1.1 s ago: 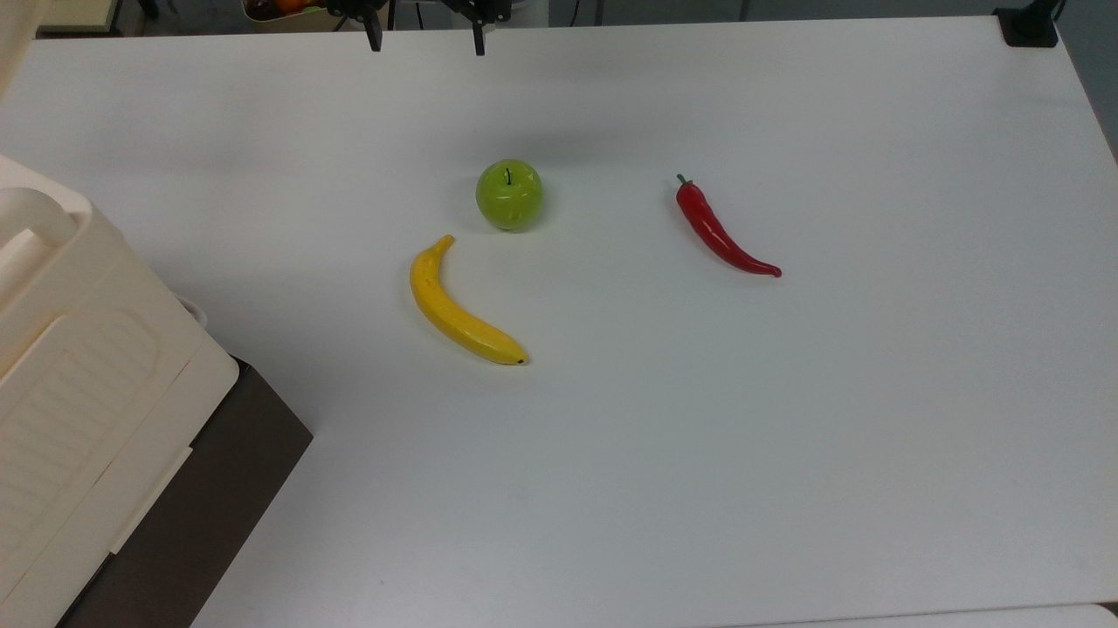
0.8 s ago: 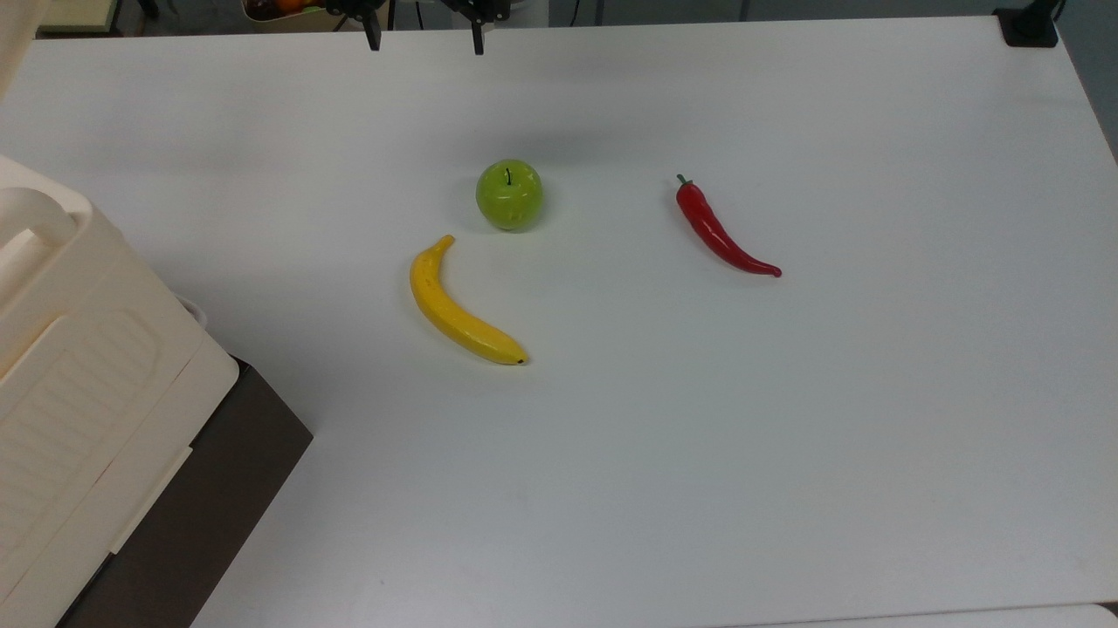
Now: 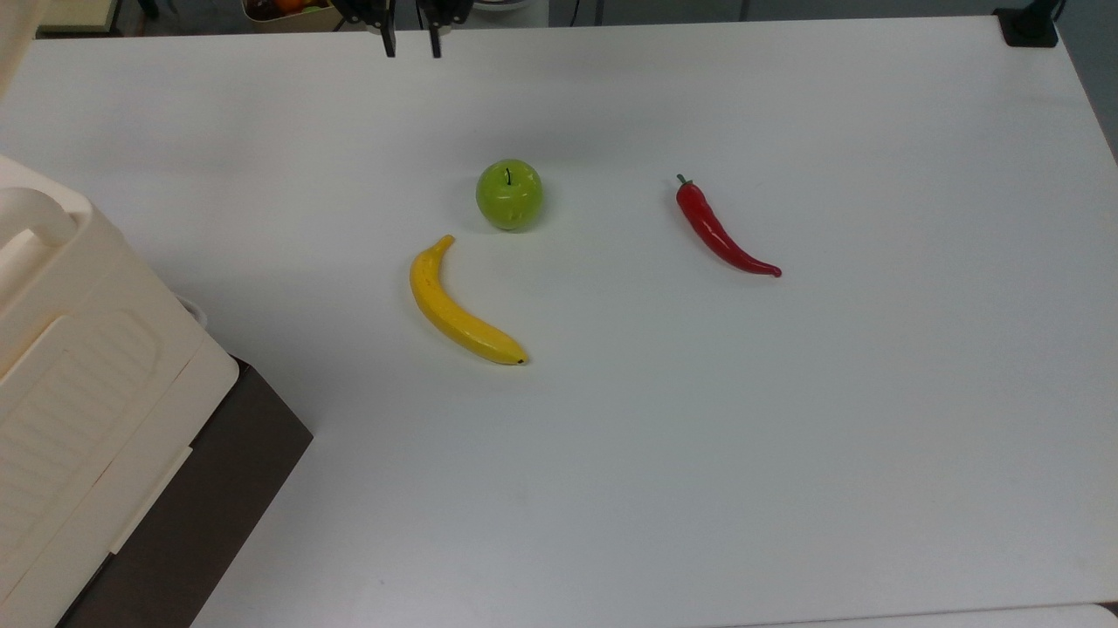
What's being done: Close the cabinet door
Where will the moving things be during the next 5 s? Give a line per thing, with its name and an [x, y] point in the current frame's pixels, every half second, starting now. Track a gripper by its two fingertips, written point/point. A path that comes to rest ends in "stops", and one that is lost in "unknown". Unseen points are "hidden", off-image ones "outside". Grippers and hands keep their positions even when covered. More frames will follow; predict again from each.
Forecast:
cream plastic cabinet door: [14, 38] [14, 38] [14, 38] [14, 38] [14, 38] [14, 38] [30, 48] [77, 121] hidden hidden hidden
gripper: [397, 62]/[438, 61] [384, 54]/[385, 54] [217, 2]/[218, 3] outside outside outside outside outside outside outside [239, 118]/[240, 118]

